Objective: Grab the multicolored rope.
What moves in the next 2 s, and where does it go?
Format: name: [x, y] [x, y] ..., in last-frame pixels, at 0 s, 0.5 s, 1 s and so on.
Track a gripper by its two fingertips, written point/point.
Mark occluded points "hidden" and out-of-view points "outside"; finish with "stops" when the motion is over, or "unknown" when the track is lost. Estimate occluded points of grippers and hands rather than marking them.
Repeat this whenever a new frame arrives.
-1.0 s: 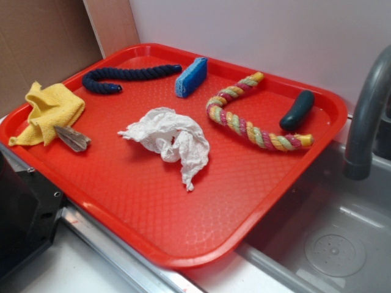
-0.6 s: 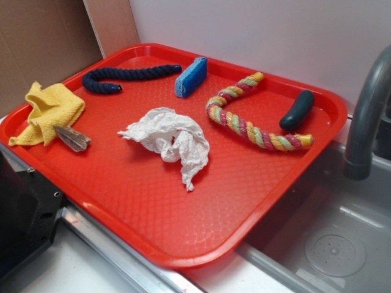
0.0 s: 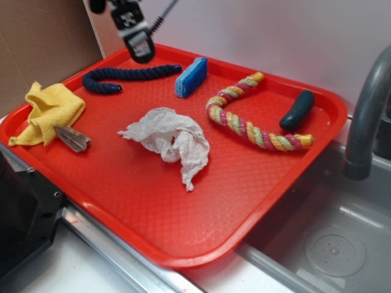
multicolored rope: [251, 117] [251, 117] [250, 114] [249, 112] [199, 45]
blue sponge: [191, 78] [191, 78] [191, 78] [191, 78] [181, 71]
dark green toy cucumber: [298, 110] [297, 109] [296, 104] [295, 99] [282, 92]
robot's right gripper: [152, 41]/[158, 59] [217, 71]/[214, 99] [245, 113]/[237, 146] [243, 113]/[240, 131] [196, 42]/[204, 53]

